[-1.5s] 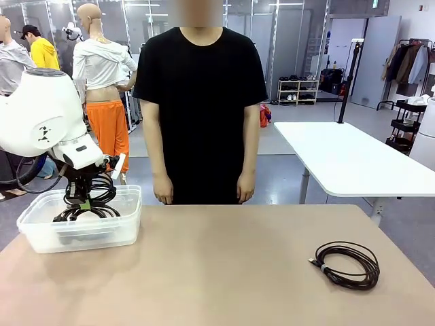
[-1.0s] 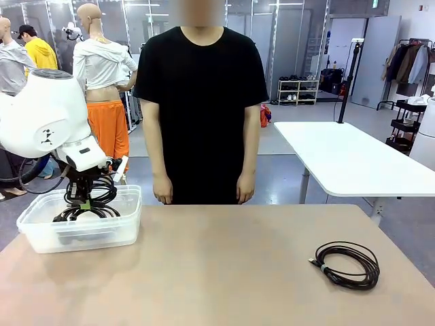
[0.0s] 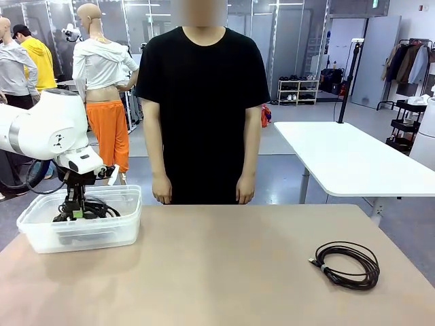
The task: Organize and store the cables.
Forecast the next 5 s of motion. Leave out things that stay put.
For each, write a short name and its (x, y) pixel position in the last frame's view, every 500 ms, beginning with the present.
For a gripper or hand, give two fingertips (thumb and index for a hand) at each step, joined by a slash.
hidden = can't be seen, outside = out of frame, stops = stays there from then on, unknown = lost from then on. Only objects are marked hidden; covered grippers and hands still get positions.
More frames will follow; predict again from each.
hand on the left: (171, 200)/(167, 204) (171, 200)/(167, 204) (171, 200)/(168, 204) (171, 199)/(168, 204) (172, 198)/(169, 203) (173, 198)/(170, 202) (176, 198)/(173, 202) stops
hand on the right: (237, 200)/(239, 204) (237, 200)/(239, 204) (237, 200)/(239, 204) (237, 199)/(239, 204) (237, 198)/(239, 203) (237, 197)/(239, 202) (240, 197)/(242, 202) (243, 197)/(245, 202) (245, 199)/(248, 204) stops
robot's left gripper: (76, 218)/(81, 206) (76, 215)/(81, 199) (76, 212)/(81, 194) stops

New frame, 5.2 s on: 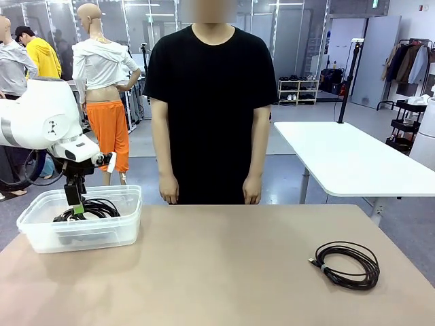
robot's left gripper: (78, 211)/(82, 193) (57, 192)/(58, 177) (18, 214)/(21, 197) (16, 223)/(19, 201) (9, 215)/(12, 191) outside stops
robot's right gripper: outside outside outside outside outside (400, 206)/(378, 210) (379, 235)/(352, 241) (363, 252)/(336, 261) (344, 248)/(318, 258) stops

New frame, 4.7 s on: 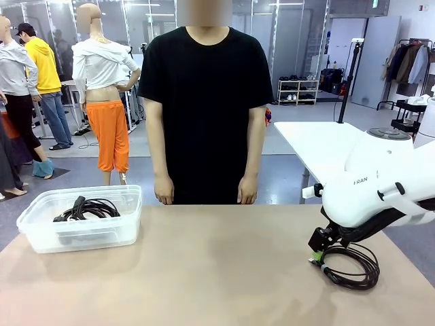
coiled black cable with gray tie: (347, 266) (347, 266) (347, 266) (348, 264) (350, 263) (349, 242) (348, 237) (343, 237) (273, 240) (234, 248) (226, 258)
robot's right gripper: (343, 247)/(317, 257) (345, 257)/(319, 268) (340, 266)/(316, 273) (334, 270)/(318, 275) (329, 270)/(325, 271) (327, 246)/(323, 247) (325, 237)/(321, 238) (324, 239)/(320, 240) (244, 245)/(240, 247) (203, 255)/(199, 256) (202, 269)/(193, 272)

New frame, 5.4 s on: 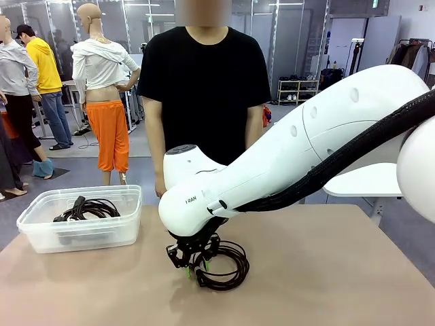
robot's left gripper: outside outside (10, 207)/(17, 180) (79, 215)/(81, 189) (151, 239)/(147, 213) (175, 250)/(169, 222) (175, 252)/(169, 224) (175, 253)/(169, 224) (207, 254)/(197, 227) (230, 250)/(213, 229) (222, 250)/(195, 239)
robot's right gripper: (209, 267)/(181, 275) (213, 250)/(181, 255) (260, 219)/(229, 225) (334, 212)/(309, 219) (414, 210)/(401, 215) outside outside stops

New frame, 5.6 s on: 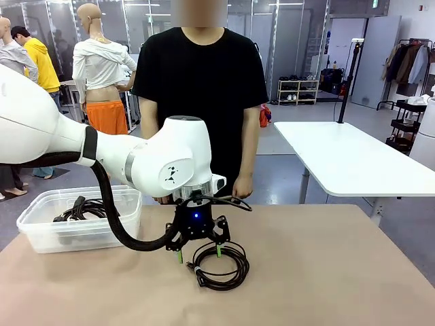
coiled black cable with gray tie: (220, 266) (220, 266) (220, 266) (220, 266) (220, 266) (221, 265) (224, 263) (226, 236) (222, 226) (212, 223) (163, 206)
robot's left gripper: (218, 255)/(182, 260) (218, 256)/(183, 260) (217, 257)/(185, 266) (217, 260)/(188, 270) (215, 264)/(188, 274) (209, 269)/(194, 274) (206, 268)/(201, 269) (204, 243)/(199, 244) (198, 227)/(194, 228) (198, 227)/(193, 229) (163, 206)/(159, 206)

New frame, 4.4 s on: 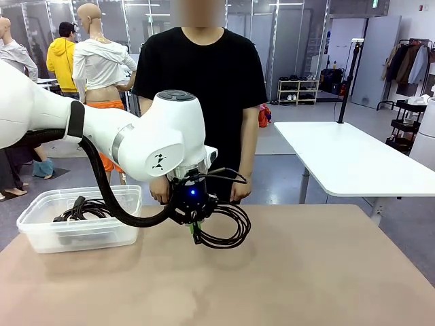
coiled black cable with gray tie: (222, 226) (173, 209) (124, 192) (109, 190) (108, 191) (101, 195) (97, 200) (96, 205) stops
robot's left gripper: (198, 227)/(193, 228) (177, 213)/(172, 214) (108, 188)/(103, 188) (84, 190)/(80, 190) (89, 190)/(85, 190) (82, 189)/(78, 189) (79, 199)/(75, 198) (82, 205)/(68, 203) (86, 199)/(61, 197) (84, 191)/(58, 186) (84, 192)/(58, 187)

